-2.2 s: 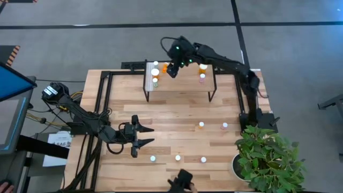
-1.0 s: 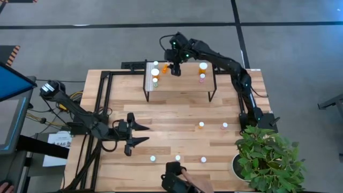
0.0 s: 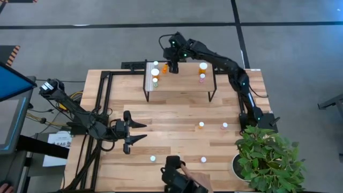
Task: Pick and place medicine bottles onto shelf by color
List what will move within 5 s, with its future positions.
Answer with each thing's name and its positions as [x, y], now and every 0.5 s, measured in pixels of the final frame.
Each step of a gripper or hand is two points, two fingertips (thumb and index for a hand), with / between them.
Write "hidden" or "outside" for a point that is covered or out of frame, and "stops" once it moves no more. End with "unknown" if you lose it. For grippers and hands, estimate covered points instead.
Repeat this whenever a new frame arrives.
small orange medicine bottle: [165, 68] [165, 68] [165, 70] [165, 72] stops
hand on the right: [186, 180]/[182, 165] [186, 182]/[185, 169] [188, 187]/[186, 175] [188, 188]/[184, 175] [188, 188]/[181, 174] [187, 187]/[179, 174] [186, 188]/[177, 175] [189, 191]/[181, 179] outside outside [187, 192]/[189, 189]
robot's right gripper: [166, 65]/[166, 57] [165, 64]/[167, 58] [168, 71]/[169, 66] [173, 80]/[174, 75] [171, 72]/[170, 66] [170, 71]/[168, 65] [169, 72]/[167, 66] [168, 61]/[167, 56] [176, 78]/[175, 75] [178, 89]/[178, 86] [172, 78]/[172, 72]

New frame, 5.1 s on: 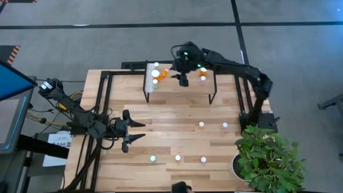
small orange medicine bottle: [164, 74] [164, 74] [164, 74] [165, 75] [169, 75] [173, 77] [176, 94] [175, 126] [174, 134] [173, 136] [173, 138]
hand on the right: [187, 192]/[189, 189] [184, 188]/[178, 176] [184, 188]/[178, 176] [185, 189]/[180, 176] [188, 191]/[184, 181] [190, 192]/[189, 185] outside outside outside outside outside
robot's left gripper: [146, 126]/[146, 134] [146, 126]/[146, 134] [146, 126]/[146, 134] [146, 126]/[146, 134] [146, 126]/[146, 134] [146, 126]/[146, 134] [146, 128]/[146, 135] [153, 136]/[152, 144] [158, 140]/[157, 148] [167, 136]/[167, 144] [167, 133]/[168, 143]
robot's right gripper: [171, 78]/[170, 70] [166, 74]/[165, 66] [166, 76]/[165, 69] [167, 78]/[166, 72] [170, 78]/[170, 74] [176, 80]/[176, 76] [179, 95]/[178, 91] [179, 128]/[177, 124] [182, 142]/[180, 138] [179, 138]/[177, 133] [175, 140]/[174, 135]

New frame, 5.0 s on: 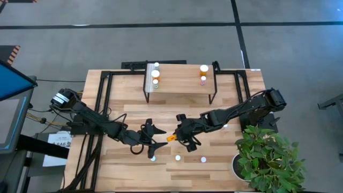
small orange medicine bottle: [173, 138] [171, 137] [170, 136] [170, 136] [169, 136] [165, 134] [158, 127] [156, 122] [157, 120] [158, 118] [159, 115]
robot's left gripper: [167, 133]/[168, 143] [166, 132]/[168, 142] [167, 134]/[168, 138] [167, 134]/[167, 137] [167, 134]/[168, 137] [164, 134]/[164, 137] [156, 125]/[156, 129] [156, 122]/[155, 125] [156, 120]/[155, 124] [157, 118]/[156, 122] [158, 114]/[158, 118]
robot's right gripper: [175, 140]/[174, 135] [172, 140]/[171, 134] [172, 139]/[170, 134] [170, 139]/[169, 133] [174, 135]/[172, 128] [178, 130]/[177, 123] [175, 126]/[174, 118] [169, 121]/[168, 111] [166, 122]/[164, 110] stops

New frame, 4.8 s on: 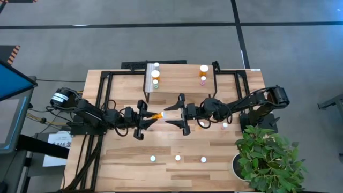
small orange medicine bottle: [159, 115] [159, 115] [159, 115] [159, 115] [159, 115] [158, 112] [159, 109] [163, 99] [168, 81] [169, 68] [167, 68]
robot's left gripper: [158, 115]/[157, 119] [158, 114]/[158, 118] [158, 114]/[158, 118] [158, 114]/[158, 118] [158, 114]/[158, 118] [158, 112]/[158, 118] [158, 107]/[159, 116] [156, 103]/[160, 112] [150, 107]/[153, 114] [149, 109]/[151, 117] [149, 110]/[151, 118]
robot's right gripper: [166, 122]/[164, 110] [165, 121]/[163, 109] [164, 117]/[163, 108] [164, 116]/[163, 111] [164, 116]/[163, 111] [164, 114]/[163, 109] [164, 112]/[163, 107] [167, 103]/[167, 98] [171, 83]/[172, 79] [171, 69]/[172, 66] [166, 68]/[168, 65]

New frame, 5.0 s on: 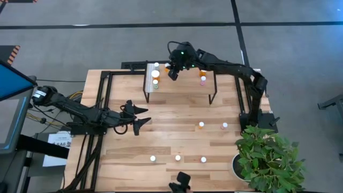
robot's left gripper: [149, 110]/[151, 118] [149, 111]/[151, 119] [149, 111]/[151, 119] [148, 111]/[151, 119] [148, 113]/[151, 121] [149, 117]/[150, 124] [150, 121]/[151, 129] [155, 134]/[155, 143] [157, 145]/[156, 154] [152, 150]/[151, 160] [154, 154]/[153, 163]
robot's right gripper: [166, 68]/[168, 65] [169, 70]/[171, 67] [168, 71]/[171, 66] [170, 70]/[173, 64] [179, 81]/[181, 75] [184, 100]/[185, 94] [184, 119]/[183, 113] [185, 124]/[184, 117] [191, 117]/[190, 111] [196, 108]/[196, 102] [197, 111]/[197, 105]

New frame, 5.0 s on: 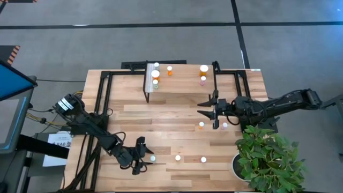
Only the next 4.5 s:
light blue medicine bottle: [153, 159] [153, 158] [153, 154] [157, 137] [161, 112] [166, 88] [170, 82] [169, 77] stops
robot's left gripper: [154, 154]/[153, 163] [154, 153]/[154, 161] [154, 155]/[154, 160] [158, 146]/[158, 150] [162, 106]/[163, 109] [164, 84]/[166, 87] [170, 78]/[172, 81] [167, 72]/[170, 75] stops

